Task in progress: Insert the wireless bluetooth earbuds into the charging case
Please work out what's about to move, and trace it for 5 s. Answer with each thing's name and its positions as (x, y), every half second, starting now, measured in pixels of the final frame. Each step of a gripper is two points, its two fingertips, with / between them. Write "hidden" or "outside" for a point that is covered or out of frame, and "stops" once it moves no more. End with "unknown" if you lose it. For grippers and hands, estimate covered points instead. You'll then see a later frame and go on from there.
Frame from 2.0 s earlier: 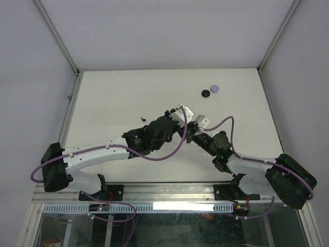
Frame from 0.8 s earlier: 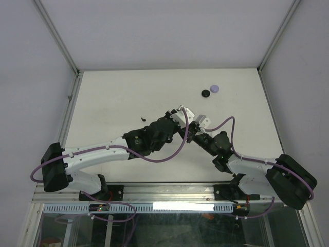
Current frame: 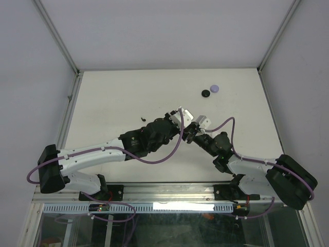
red charging case: hidden hidden hidden hidden hidden (175, 126) (175, 125) (176, 124) (182, 126) (200, 132) (206, 135)
robot's left gripper: (176, 117)/(179, 121) (175, 117)/(179, 121) (175, 117)/(180, 121) (172, 117)/(180, 122) (162, 108)/(175, 115) (164, 116)/(175, 123) (174, 121)/(179, 127) (173, 121)/(178, 127) (148, 112)/(162, 116) (122, 110)/(142, 112) (115, 112)/(134, 112)
robot's right gripper: (174, 125)/(176, 122) (174, 126)/(176, 123) (174, 126)/(177, 123) (174, 125)/(176, 122) (173, 127)/(176, 123) (171, 130)/(173, 127) (171, 130)/(172, 127) (170, 130)/(171, 127) (182, 126)/(184, 124) (202, 132)/(205, 133) (202, 136)/(208, 139)

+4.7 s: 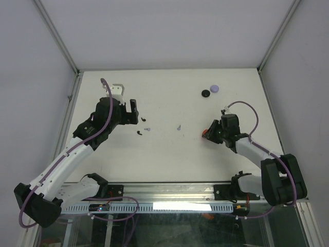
black charging case: (206, 93) (206, 93) (206, 93) (206, 93) (206, 93) (206, 93) hidden (183, 106) (176, 111) (167, 118) (168, 118)
robot's left gripper: (118, 111)/(138, 112) (113, 112)/(133, 112) (109, 112)/(128, 111) (110, 113)/(129, 111) (112, 113)/(130, 112) (114, 114)/(132, 113) (115, 113)/(132, 112) (123, 112)/(138, 111) (137, 115)/(148, 113) (154, 115)/(164, 114) (165, 118)/(170, 118)
robot's right gripper: (203, 136)/(206, 137) (202, 137)/(210, 141) (201, 113)/(213, 115) (201, 92)/(213, 93) (198, 89)/(209, 88) (199, 93)/(208, 92) (199, 97)/(206, 96) (188, 107)/(196, 104) (174, 113)/(181, 109) (163, 122)/(169, 117) (164, 122)/(171, 116)

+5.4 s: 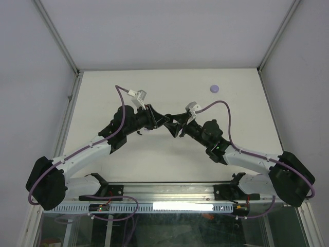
black charging case: (168, 118) (162, 120) (161, 128) (162, 132) (162, 137) (162, 138) (164, 133) (165, 128) (167, 127) (166, 128) (166, 131)
robot's left gripper: (166, 118)/(169, 118) (161, 119)/(163, 120) (161, 126)/(163, 129) (163, 134)/(164, 138) (163, 135)/(164, 139) (162, 132)/(164, 141) (158, 126)/(162, 136) (159, 123)/(161, 130) (163, 125)/(163, 132) (164, 128)/(164, 130) (161, 128)/(161, 131)
robot's right gripper: (164, 122)/(172, 116) (176, 117)/(185, 109) (169, 138)/(170, 124) (166, 143)/(165, 131) (165, 143)/(163, 136) (164, 141)/(163, 137) (164, 135)/(164, 131) (166, 131)/(166, 127) (166, 130)/(167, 126) (165, 132)/(166, 128) (166, 138)/(166, 129)

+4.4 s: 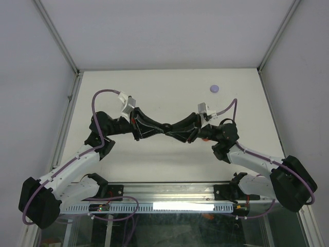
black charging case: (167, 128) (166, 131) (165, 133) (165, 133) (164, 134) (164, 133) (164, 134) (167, 134) (172, 132) (174, 129) (174, 129)
robot's left gripper: (164, 128)/(164, 129) (161, 128)/(161, 130) (162, 132)/(162, 134) (162, 129)/(163, 135) (162, 126)/(164, 137) (162, 123)/(166, 132) (161, 119)/(166, 128) (153, 114)/(163, 121) (139, 122)/(151, 122) (133, 132)/(141, 131) (135, 131)/(141, 131)
robot's right gripper: (165, 131)/(166, 128) (166, 137)/(166, 130) (165, 139)/(165, 130) (165, 137)/(164, 133) (164, 137)/(164, 134) (164, 138)/(163, 135) (164, 139)/(164, 136) (167, 139)/(167, 136) (172, 136)/(173, 133) (174, 134)/(175, 131) (173, 134)/(175, 131)

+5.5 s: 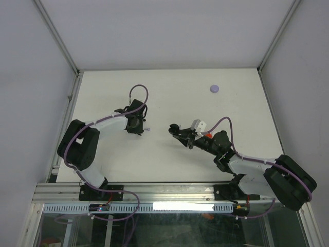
black charging case: (174, 129) (174, 129) (176, 126) (179, 122) (179, 122) hidden hidden hidden hidden hidden hidden
robot's left gripper: (136, 132)/(140, 132) (137, 133)/(140, 133) (147, 118)/(150, 119) (159, 115)/(162, 115) (168, 110)/(171, 112) (173, 114)/(175, 116) (174, 114)/(176, 116) (173, 114)/(176, 115) (174, 114)/(177, 115) (175, 116)/(178, 118) (175, 118)/(180, 122)
robot's right gripper: (173, 134)/(175, 131) (173, 134)/(175, 131) (175, 130)/(177, 128) (176, 126)/(179, 124) stops

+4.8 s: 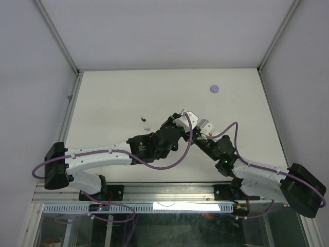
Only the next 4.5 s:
robot's left gripper: (176, 117)/(180, 120) (174, 118)/(181, 123) (167, 116)/(178, 120) (170, 116)/(181, 120) (172, 113)/(181, 117) (169, 113)/(177, 115) (163, 111)/(176, 113) (137, 111)/(149, 110) (140, 117)/(150, 119) (143, 116)/(152, 119)
robot's right gripper: (176, 124)/(179, 122) (177, 125)/(179, 122) (177, 122)/(180, 120) (177, 122)/(180, 120) (177, 122)/(180, 120) (177, 123)/(179, 120) (178, 123)/(181, 120) (182, 123)/(185, 121) stops

